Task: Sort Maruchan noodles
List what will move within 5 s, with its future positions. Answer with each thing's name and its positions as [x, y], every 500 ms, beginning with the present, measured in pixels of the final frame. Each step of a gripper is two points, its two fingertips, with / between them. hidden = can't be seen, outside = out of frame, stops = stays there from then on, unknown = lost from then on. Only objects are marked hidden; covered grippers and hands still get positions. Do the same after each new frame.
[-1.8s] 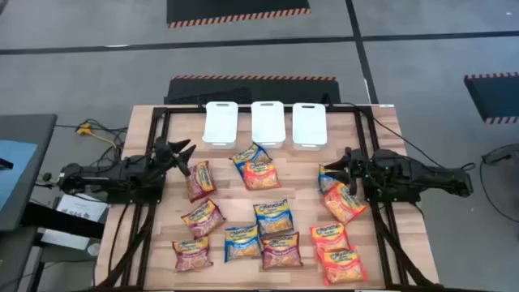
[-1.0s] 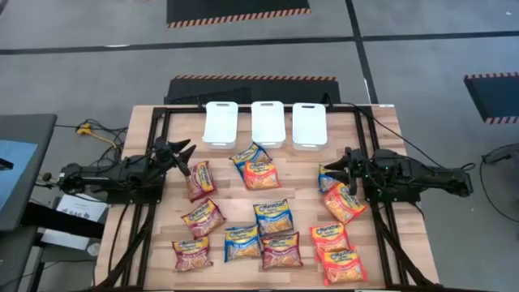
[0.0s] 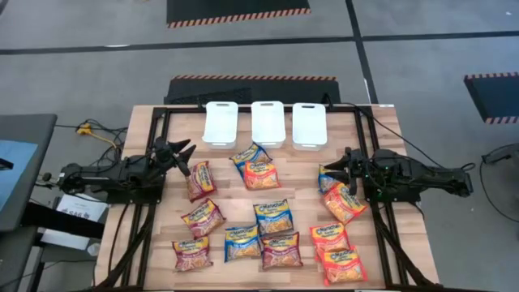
robot's left gripper: [191, 140]/[196, 146] [191, 140]/[196, 146] [192, 141]/[196, 145] [192, 142]/[196, 144] [194, 144]/[197, 147] [177, 128]/[178, 134] [181, 117]/[184, 125] [191, 149]/[194, 157] [194, 183]/[197, 190] [199, 196]/[203, 202] [199, 205]/[203, 212]
robot's right gripper: [325, 174]/[324, 167] [325, 174]/[324, 167] [325, 174]/[324, 167] [325, 173]/[324, 167] [325, 169]/[324, 163] [349, 146]/[346, 140] [350, 135]/[347, 128] [337, 139]/[336, 131] stops

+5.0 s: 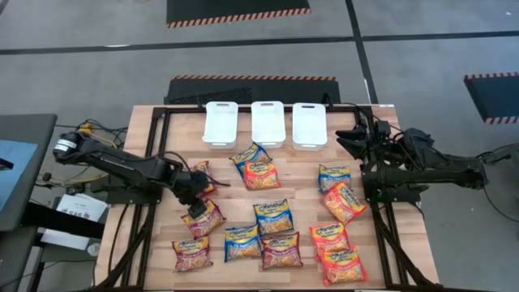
maroon noodle packet: [204, 218] [204, 218] [208, 213] [212, 210] [211, 213] [210, 218] [209, 221] [212, 226] [216, 226] [216, 212] [219, 174]
robot's left gripper: [199, 205]/[203, 212] [201, 211]/[204, 217] [206, 213]/[206, 213] [211, 207]/[211, 207] [213, 212]/[213, 212] [210, 219]/[210, 220] [210, 217]/[211, 224] [214, 221]/[214, 227] [217, 220]/[217, 220] [214, 207]/[214, 207] [217, 167]/[217, 167]

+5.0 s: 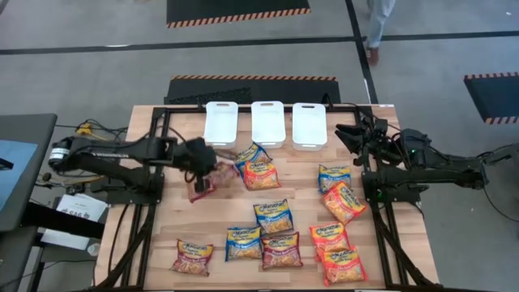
maroon noodle packet: [219, 174] [221, 118] [221, 112] [221, 110] [221, 112] stops
robot's left gripper: [217, 167]/[217, 167] [215, 113]/[215, 113] [218, 103]/[218, 103] [220, 107]/[220, 107] [221, 106]/[221, 106] [217, 104]/[219, 108] [217, 93]/[219, 98] [227, 134]/[226, 138] [231, 175]/[231, 179] [243, 186]/[245, 190] [249, 201]/[252, 203]
robot's right gripper: [335, 131]/[336, 125] [335, 129]/[337, 123] [336, 127]/[338, 121] [336, 127]/[338, 121] [336, 127]/[338, 121] [337, 126]/[338, 120] [339, 121]/[342, 112] [312, 136]/[315, 127] [296, 171]/[300, 166] [288, 192]/[295, 188] [286, 206]/[293, 201]

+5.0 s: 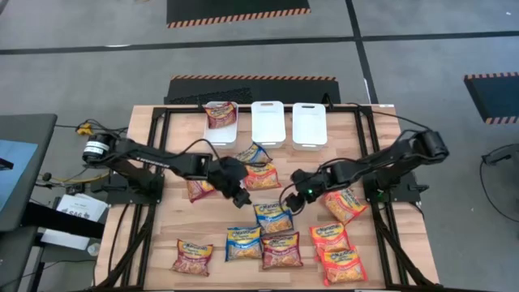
blue noodle packet: [273, 217] [274, 218] [275, 218] [273, 220] [271, 223] [273, 216] [279, 202] [277, 174] [283, 134] [304, 112] [307, 113]
robot's left gripper: [249, 201]/[252, 203] [251, 201]/[254, 204] [258, 211]/[261, 213] [260, 213]/[263, 215] [261, 211]/[264, 213] [263, 209]/[266, 210] [265, 195]/[266, 196] [257, 169]/[257, 171] [252, 155]/[252, 156] [247, 132]/[247, 133] [243, 122]/[244, 123]
robot's right gripper: [286, 206]/[293, 201] [283, 208]/[291, 203] [282, 206]/[290, 201] [283, 214]/[291, 209] [274, 217]/[281, 214] [277, 216]/[277, 216] [283, 202]/[284, 202] [282, 176]/[282, 176] [287, 130]/[287, 129] [311, 105]/[311, 105] [308, 109]/[308, 109]

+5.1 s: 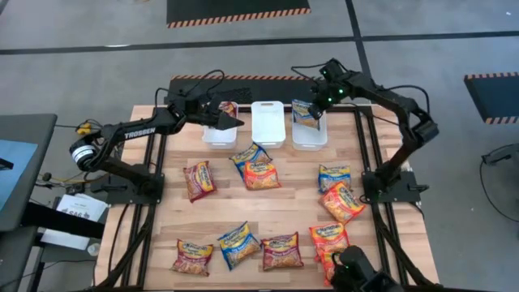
robot's left gripper: [243, 122]/[244, 122] [243, 121]/[244, 121] [242, 121]/[244, 121] [245, 129]/[244, 129] [248, 159]/[245, 160] [248, 175]/[245, 177] [251, 180]/[248, 182] [249, 187]/[247, 190] [254, 187]/[253, 190] [256, 182]/[256, 185] [257, 181]/[257, 184]
robot's right gripper: [308, 109]/[308, 109] [312, 108]/[314, 106] [312, 106]/[319, 99] [306, 108]/[312, 102] [306, 153]/[311, 147] [331, 214]/[338, 204] [331, 233]/[336, 221] [336, 239]/[340, 226] [347, 259]/[346, 246] stops

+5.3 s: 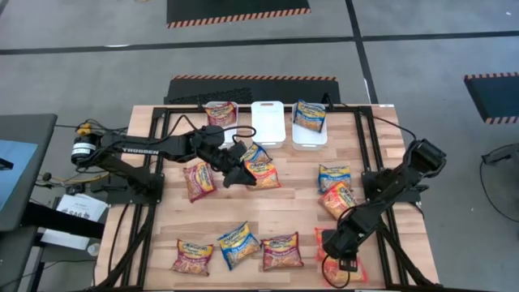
orange noodle packet: [343, 267] [338, 260] [330, 244] [308, 193] [285, 141] [272, 111] [267, 99] [267, 107] [267, 107] [270, 108] [270, 116]
orange noodle packet: [334, 243] [331, 241] [329, 237] [326, 228] [322, 220] stops
robot's left gripper: [257, 181]/[257, 184] [256, 181]/[256, 184] [256, 180]/[256, 183] [255, 162]/[255, 164] [250, 127]/[251, 129] [247, 107]/[247, 109] [241, 99]/[242, 101] stops
robot's right gripper: [346, 261]/[346, 253] [345, 260]/[345, 260] [338, 246]/[338, 246] [316, 210]/[316, 210] [293, 148]/[293, 148] [279, 83]/[279, 83] [272, 97]/[272, 97] [272, 100]/[272, 100] [273, 104]/[273, 104] [276, 101]/[276, 101] [272, 110]/[273, 107]

